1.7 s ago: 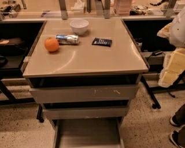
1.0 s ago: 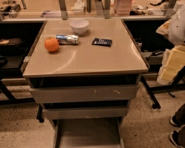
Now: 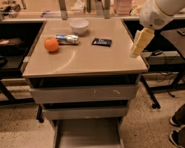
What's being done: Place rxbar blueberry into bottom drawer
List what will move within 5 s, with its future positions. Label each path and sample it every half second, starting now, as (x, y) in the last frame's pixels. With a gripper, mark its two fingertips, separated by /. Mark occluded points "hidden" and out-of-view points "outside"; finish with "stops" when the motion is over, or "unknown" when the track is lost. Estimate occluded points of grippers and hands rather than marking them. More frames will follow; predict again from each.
robot gripper with yellow fingers: (133, 56)/(131, 14) (131, 55)/(131, 14) (123, 53)/(126, 16) (115, 51)/(121, 19) (112, 52)/(119, 23) (106, 50)/(115, 25) (102, 48)/(112, 25) (101, 46)/(112, 26) (102, 48)/(113, 29) (101, 50)/(111, 33) (101, 50)/(109, 35)

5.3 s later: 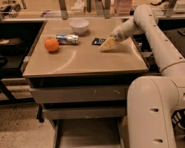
dark blue rxbar blueberry packet: (102, 42) (102, 42) (100, 43) (100, 43) (101, 44) (109, 39) (119, 36) (121, 59) (121, 79) (121, 88) (118, 105)
robot gripper with yellow fingers: (101, 50)/(108, 36) (101, 48)/(106, 38) (101, 46)/(104, 40) (101, 46)/(104, 40) (102, 47)/(105, 40) (111, 43)/(114, 35) (120, 41)/(125, 32) (122, 65)/(127, 55) (122, 85)/(126, 75) (121, 94)/(126, 83) (119, 112)/(124, 100)

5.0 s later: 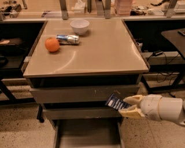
dark blue rxbar blueberry packet: (118, 105) (115, 112) (114, 116) (106, 126) (102, 135) (100, 141) (99, 144) (97, 143) (96, 143) (95, 143) (94, 142)
robot gripper with yellow fingers: (119, 112)/(124, 100) (115, 118)/(119, 107) (114, 122)/(117, 111) (107, 131)/(110, 121) (103, 140)/(105, 129) (101, 146)/(102, 136) (100, 147)/(101, 138) (98, 147)/(98, 138) (96, 147)/(97, 137) (96, 147)/(96, 137) (95, 146)/(97, 136)

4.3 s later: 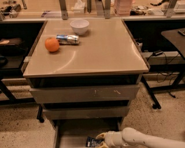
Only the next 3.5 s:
dark blue rxbar blueberry packet: (95, 143) (94, 142) (94, 141) (94, 141) (96, 142) (97, 142) (97, 140) (99, 140)
robot gripper with yellow fingers: (96, 147)/(96, 138) (95, 147)/(96, 137) (95, 145)/(97, 136) (95, 145)/(97, 135) (96, 145)/(99, 136) (97, 145)/(100, 136) (97, 143)/(100, 134) (100, 147)/(103, 130)

